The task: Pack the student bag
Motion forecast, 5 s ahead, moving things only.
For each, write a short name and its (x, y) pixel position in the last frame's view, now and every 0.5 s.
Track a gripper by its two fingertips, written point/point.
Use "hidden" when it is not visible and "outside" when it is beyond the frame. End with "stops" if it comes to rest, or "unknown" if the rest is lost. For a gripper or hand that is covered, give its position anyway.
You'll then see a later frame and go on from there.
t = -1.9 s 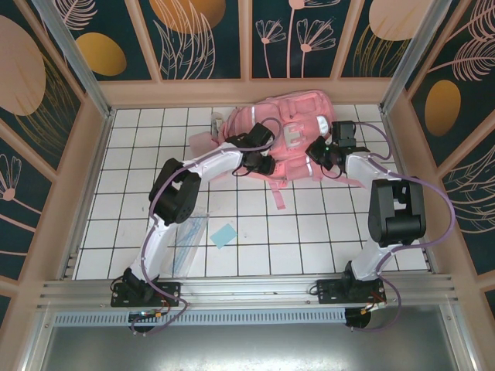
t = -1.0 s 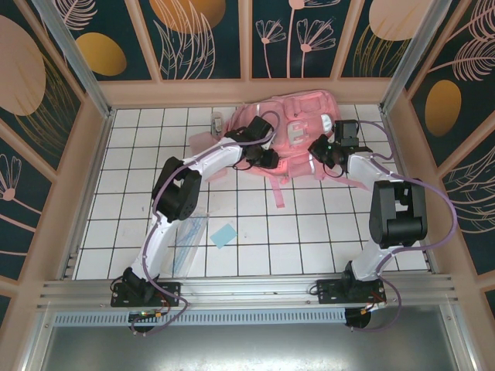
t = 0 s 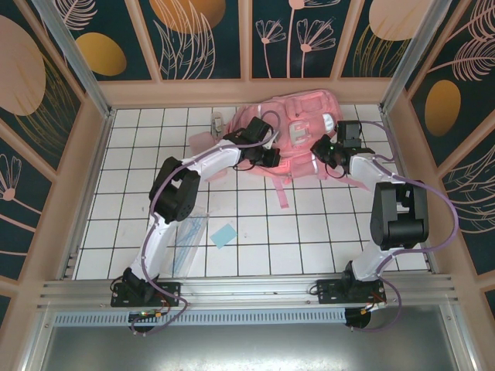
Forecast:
pink backpack: (286, 136) (284, 137) (288, 137) (290, 138) (290, 139) (289, 140) (289, 141) (296, 143) (301, 147) stops
robot's left gripper: (275, 162)/(276, 162) (257, 158)/(257, 158) (272, 157)/(273, 157) (288, 159)/(289, 159) (285, 166)/(286, 166) (268, 165)/(269, 165) (244, 150)/(245, 150) (276, 162)/(276, 162) (310, 166)/(311, 166) (314, 172)/(314, 172) (289, 171)/(289, 171)
robot's right gripper: (314, 149)/(314, 149) (313, 150)/(313, 150) (321, 136)/(328, 144) (307, 145)/(314, 156) (291, 156)/(292, 160) (293, 157)/(293, 158) (293, 156)/(293, 156) (314, 151)/(315, 152) (332, 137)/(343, 149) (319, 160)/(325, 172) (320, 165)/(320, 166)

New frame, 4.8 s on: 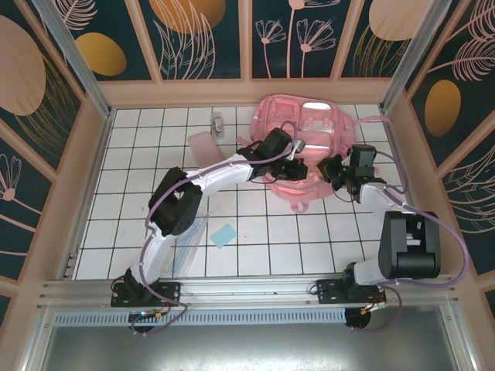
pink backpack: (301, 149) (298, 148) (296, 147) (297, 145) (297, 143) (298, 143) (297, 144) (282, 141) (269, 138) stops
robot's left gripper: (306, 174)/(306, 174) (266, 165)/(266, 165) (282, 176)/(283, 176) (318, 163)/(319, 163) (313, 171)/(314, 171) (266, 158)/(266, 158) (241, 147)/(264, 145) (174, 158)/(193, 144) (171, 159)/(189, 145) (158, 161)/(174, 144) (156, 160)/(172, 143)
robot's right gripper: (318, 166)/(318, 166) (317, 165)/(317, 166) (332, 143)/(335, 146) (340, 137)/(349, 148) (323, 160)/(326, 168) (323, 163)/(323, 163) (313, 147)/(327, 164) (240, 155)/(263, 159) (237, 165)/(262, 166) (202, 151)/(226, 149) (199, 159)/(223, 155)

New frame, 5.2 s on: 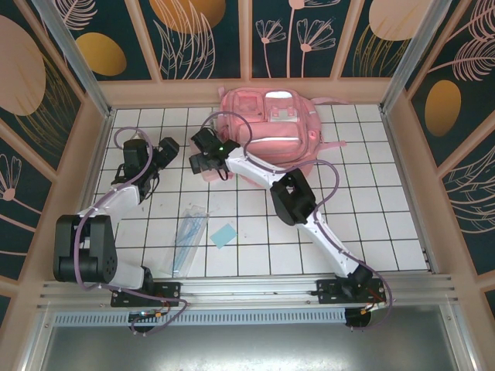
pink pencil case: (208, 156) (208, 156) (201, 141) (201, 144) (203, 151) (202, 150) (203, 144) (212, 141) (225, 141) (271, 143) (317, 144)
robot's left gripper: (156, 161)/(172, 144) (156, 161)/(172, 144) (162, 159)/(175, 141) (171, 149)/(175, 130) (186, 153)/(189, 136) (192, 143)/(193, 137) (193, 138)/(194, 132) (212, 131)/(211, 126) (217, 136)/(214, 123) (218, 140)/(220, 125) (235, 132)/(253, 130)
robot's right gripper: (198, 164)/(222, 157) (200, 168)/(219, 160) (191, 155)/(212, 148) (193, 158)/(213, 153) (192, 160)/(211, 155) (194, 162)/(212, 154) (217, 150)/(239, 147) (225, 146)/(238, 158) (235, 146)/(237, 149) (262, 139)/(264, 142) (317, 142)/(321, 146)

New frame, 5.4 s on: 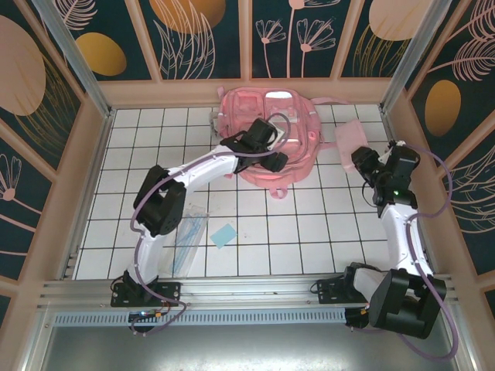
pink backpack: (269, 138) (269, 137) (272, 140) (276, 144) (279, 146) (282, 147) stops
pink pencil case: (353, 145) (348, 150) (343, 153) (334, 153) (315, 149) (296, 145) (285, 144) hidden hidden hidden hidden
robot's left gripper: (262, 148)/(280, 159) (265, 147)/(277, 160) (279, 146)/(280, 146) (285, 124)/(285, 124) (295, 124)/(296, 124) (297, 122)/(297, 122) (297, 119)/(298, 119) (286, 114)/(305, 114) (208, 161)/(236, 160) (179, 220)/(206, 217) (194, 218)/(200, 218)
robot's right gripper: (355, 152)/(359, 157) (352, 155)/(355, 160) (356, 157)/(360, 162) (338, 161)/(340, 166) (299, 152)/(301, 156) (290, 136)/(296, 149) (310, 132)/(325, 146) (322, 136)/(342, 148) (292, 151)/(313, 159) (286, 154)/(307, 162) (286, 154)/(307, 163)

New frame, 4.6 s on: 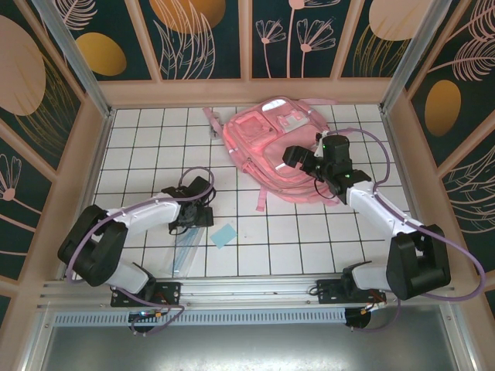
clear packet of blue pens: (188, 241) (190, 235) (213, 192) (230, 176) (236, 174) (240, 167) (285, 146) (348, 147) (368, 154) (362, 156) (346, 156)
robot's left gripper: (180, 223)/(205, 220) (195, 217)/(201, 217) (216, 161)/(220, 160) (233, 153)/(235, 152) (239, 150)/(240, 149) (230, 151)/(252, 141) (225, 123)/(249, 119) (265, 143)/(286, 154) (289, 162)/(305, 180) (295, 167)/(296, 168) (289, 140)/(290, 141)
robot's right gripper: (287, 154)/(308, 162) (284, 155)/(305, 163) (265, 165)/(286, 170) (244, 181)/(257, 181) (235, 179)/(245, 179) (238, 177)/(238, 177) (271, 152)/(271, 152) (346, 149)/(346, 150) (364, 165)/(364, 165) (362, 164)/(362, 164) (338, 163)/(338, 163)

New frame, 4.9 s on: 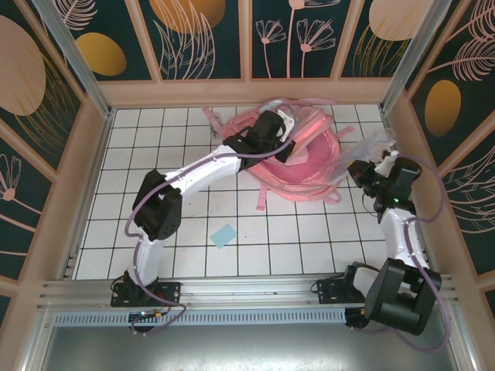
clear packet of blue pens: (357, 157) (302, 152) (292, 147) (299, 148) hidden hidden hidden hidden hidden hidden hidden
robot's left gripper: (290, 143)/(291, 143) (291, 141)/(292, 141) (293, 139)/(294, 140) (294, 135)/(294, 135) (294, 136)/(295, 136) (298, 138)/(298, 138) (298, 138)/(304, 138) (265, 140)/(284, 137) (235, 156)/(249, 148) (249, 150)/(249, 150) (252, 148)/(252, 148)
robot's right gripper: (348, 164)/(348, 164) (299, 157)/(299, 157) (279, 136)/(283, 144) (294, 141)/(308, 154) (307, 150)/(323, 160) (299, 152)/(307, 158) (301, 151)/(312, 158) (320, 160)/(336, 170) (290, 159)/(310, 170) (267, 164)/(280, 171) (250, 174)/(260, 180)

